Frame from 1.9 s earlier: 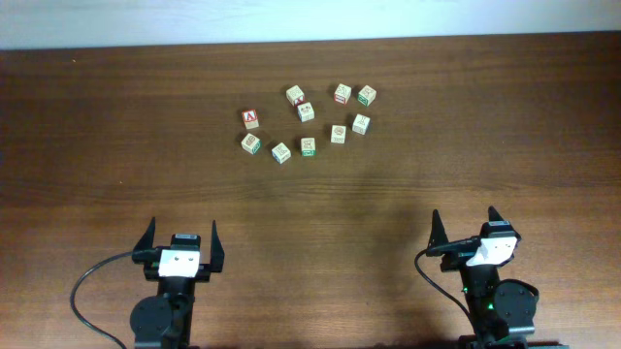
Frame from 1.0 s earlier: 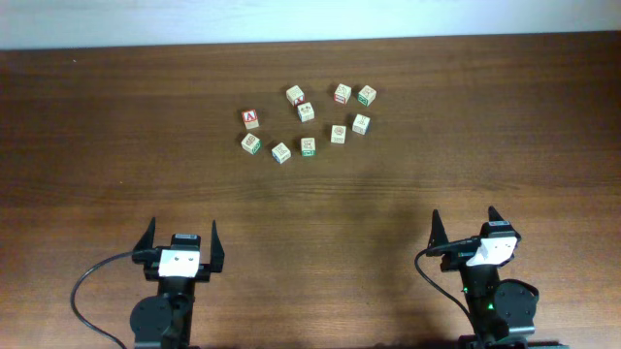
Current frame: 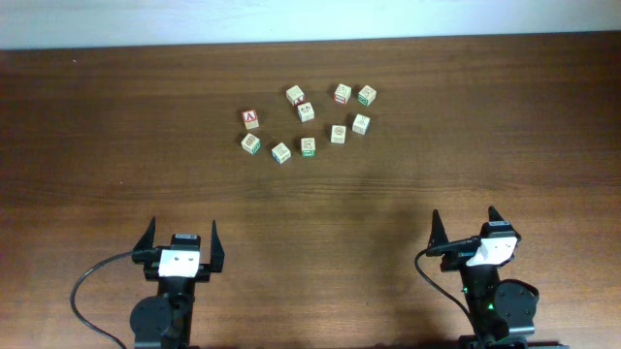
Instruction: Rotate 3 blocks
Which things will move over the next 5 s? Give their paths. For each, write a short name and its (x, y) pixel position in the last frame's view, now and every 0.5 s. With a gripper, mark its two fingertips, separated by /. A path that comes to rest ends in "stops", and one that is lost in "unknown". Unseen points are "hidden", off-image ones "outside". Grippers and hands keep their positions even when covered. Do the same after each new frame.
wooden letter block with blue side: (361, 124) (361, 124) (361, 124) (361, 124) hidden hidden hidden (341, 194) (341, 214) stops
robot's left gripper: (157, 219)/(211, 222) (149, 209)/(208, 214) (163, 147)/(220, 166) (198, 134)/(242, 147) (204, 143)/(246, 154) stops
robot's right gripper: (436, 213)/(487, 209) (422, 213)/(472, 197) (413, 135)/(460, 126) (354, 97)/(382, 99) (343, 112)/(373, 120) (352, 119)/(363, 122) (359, 130)/(367, 129) (331, 199)/(338, 198) (325, 208)/(351, 205) (298, 133)/(323, 130) (302, 148)/(316, 146)

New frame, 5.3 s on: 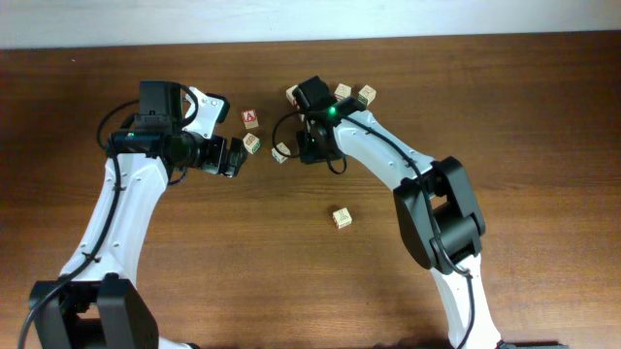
wooden letter block with green and red sides: hidden hidden (423, 179) (423, 179) (423, 179) (423, 179) (423, 179) (423, 179) (423, 179) (402, 189) (369, 203)
wooden letter block with green side: (367, 95) (367, 95) (367, 95) (367, 95) hidden hidden (330, 176) (317, 214) stops
robot's right gripper: (308, 153)/(320, 151) (346, 176)/(363, 172) (358, 172)/(380, 169) (350, 71)/(381, 76) (359, 88)/(376, 95) (361, 84)/(369, 85) (308, 203)/(317, 201) (307, 215)/(333, 210) (414, 165)/(437, 171) (409, 183)/(421, 184) (346, 218)/(362, 215)

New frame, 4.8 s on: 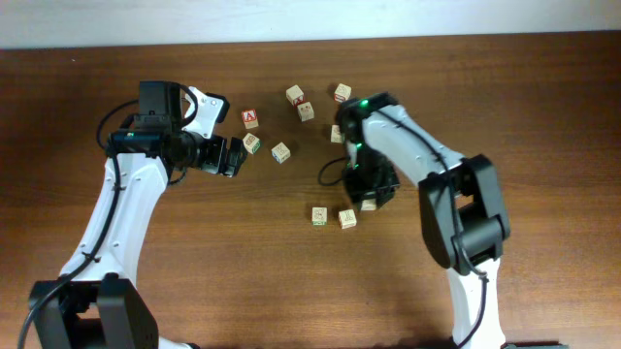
wooden letter block with blue side: (347, 218) hidden hidden hidden hidden (334, 216) (333, 216) (330, 216) stops
wooden letter block with green and red sides: (369, 203) hidden hidden hidden hidden (360, 201) (354, 206) (343, 212) (340, 211) (340, 212) (340, 217)
robot's right gripper: (360, 209)/(376, 206) (342, 207)/(357, 203) (336, 249)/(336, 249) (339, 239)/(339, 239) (332, 229)/(332, 229) (367, 177)/(367, 177) (367, 199)/(367, 199) (353, 211)/(353, 211) (341, 183)/(342, 183) (338, 196)/(338, 196) (333, 203)/(333, 203)

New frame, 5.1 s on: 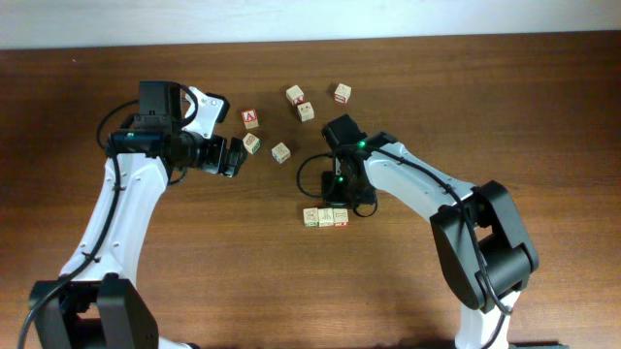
robot's left gripper: (204, 143)/(246, 154) (204, 143)/(246, 154) (204, 151)/(246, 154) (273, 181)/(273, 181) (282, 205)/(282, 205) (297, 211)/(297, 211) (295, 216)/(295, 216) stops
robot's right gripper: (333, 204)/(334, 204) (354, 175)/(354, 175) (363, 197)/(366, 197) (358, 210)/(359, 210) (355, 213)/(355, 213) (349, 217)/(349, 217) (341, 219)/(341, 219) (339, 218)/(339, 218) (339, 219)/(339, 219) (362, 208)/(363, 208) (339, 215)/(339, 215)

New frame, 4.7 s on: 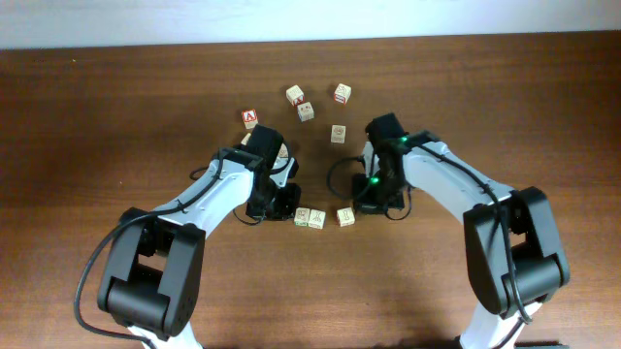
wooden letter block with blue side: (316, 219) (315, 217) (317, 217) (317, 217) (317, 217) (317, 217) (316, 217) (309, 216) (302, 214) (296, 213) (296, 213)
wooden letter block with green and red sides: (345, 216) (332, 217) (332, 216) (332, 216) (332, 216) (332, 216) (329, 216) (318, 213) (306, 210) (296, 207) (296, 207)
robot's left gripper: (295, 215)/(295, 215) (292, 215)/(292, 215) (295, 217)/(295, 217) (295, 217)/(295, 217) (295, 217)/(295, 217) (295, 217)/(295, 217) (295, 217)/(295, 217) (282, 215)/(282, 215) (289, 219)/(289, 219) (258, 205)/(258, 205) (265, 202)/(265, 202)
robot's right gripper: (356, 211)/(356, 211) (336, 213)/(336, 213) (344, 212)/(344, 212) (339, 213)/(339, 213) (339, 213)/(339, 213) (343, 211)/(343, 211) (339, 216)/(340, 216) (324, 211)/(324, 211) (299, 209)/(299, 209) (299, 211)/(299, 211) (317, 205)/(319, 205)

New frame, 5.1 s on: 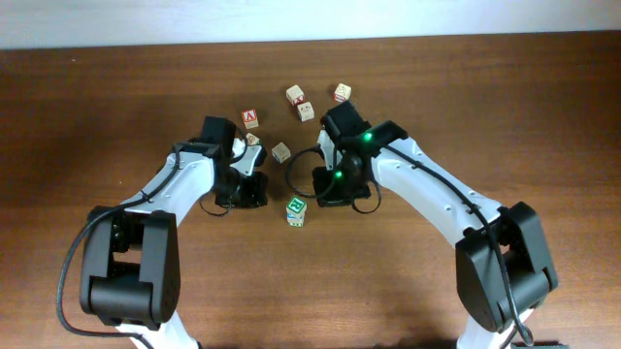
robot's left gripper: (267, 201)/(267, 201) (267, 201)/(267, 201) (267, 199)/(267, 199) (208, 137)/(255, 145) (206, 138)/(254, 146) (206, 138)/(254, 146) (206, 138)/(254, 146) (206, 138)/(254, 146) (204, 141)/(252, 149) (175, 176)/(231, 187) (163, 215)/(219, 218)
robot's right gripper: (320, 204)/(321, 204) (307, 202)/(308, 202) (319, 193)/(320, 193) (416, 187)/(442, 183) (443, 206)/(505, 201) (478, 197)/(540, 198) (452, 204)/(506, 202) (442, 212)/(492, 209) stops

